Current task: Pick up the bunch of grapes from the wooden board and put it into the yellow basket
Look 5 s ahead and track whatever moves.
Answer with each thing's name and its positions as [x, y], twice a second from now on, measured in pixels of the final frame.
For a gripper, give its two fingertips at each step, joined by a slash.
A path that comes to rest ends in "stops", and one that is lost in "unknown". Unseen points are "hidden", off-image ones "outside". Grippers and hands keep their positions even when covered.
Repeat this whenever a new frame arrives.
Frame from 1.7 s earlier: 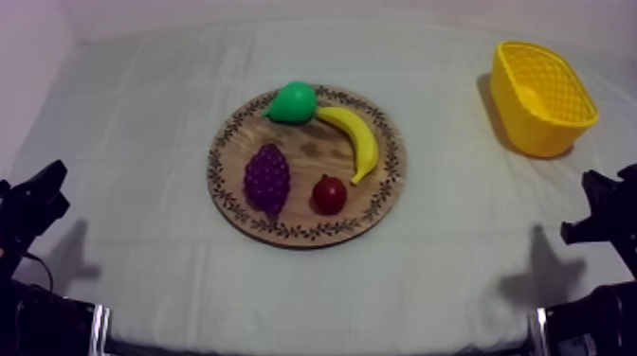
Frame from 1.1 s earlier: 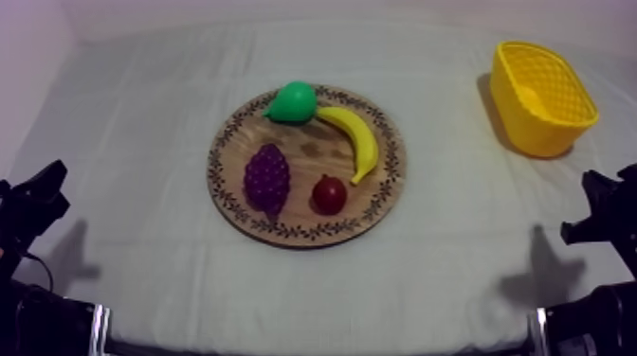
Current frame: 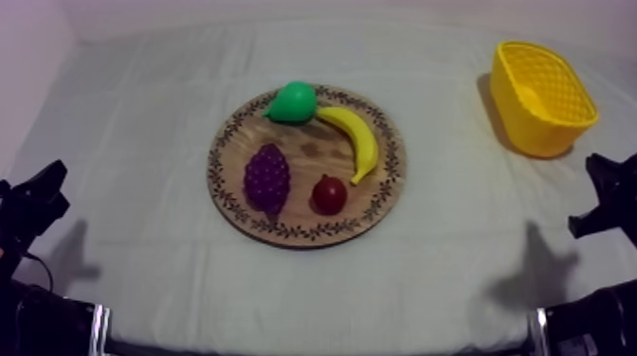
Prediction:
robot's right gripper: [596, 166]/[597, 166] [608, 70]/[609, 70] outside outside outside [291, 25]/[292, 24] [275, 72]/[276, 72] [229, 104]/[312, 78] [235, 129]/[315, 102] [238, 166]/[306, 141] [238, 185]/[301, 160]

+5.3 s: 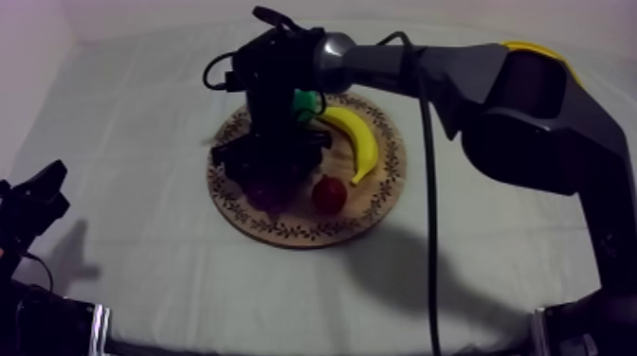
purple bunch of grapes: [268, 181] [322, 124] [377, 67] [445, 6] [556, 1] [590, 22] [569, 55] [548, 89] [536, 98] stops
robot's right gripper: [245, 185]/[301, 162] [258, 159]/[300, 143] [299, 95]/[347, 80] outside outside [568, 5]/[599, 6] [535, 52]/[566, 53] [525, 82]/[557, 83] [522, 62]/[567, 63] [566, 47]/[609, 51] [605, 60]/outside

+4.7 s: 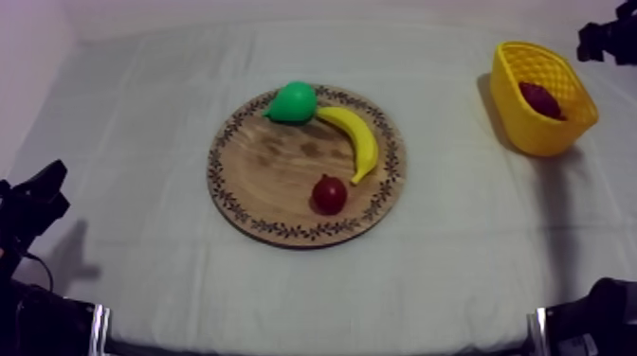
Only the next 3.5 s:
robot's right gripper: [584, 46]/[626, 52] [610, 79]/outside [607, 136]/outside [594, 182]/[612, 180] [599, 183]/[600, 183] stops

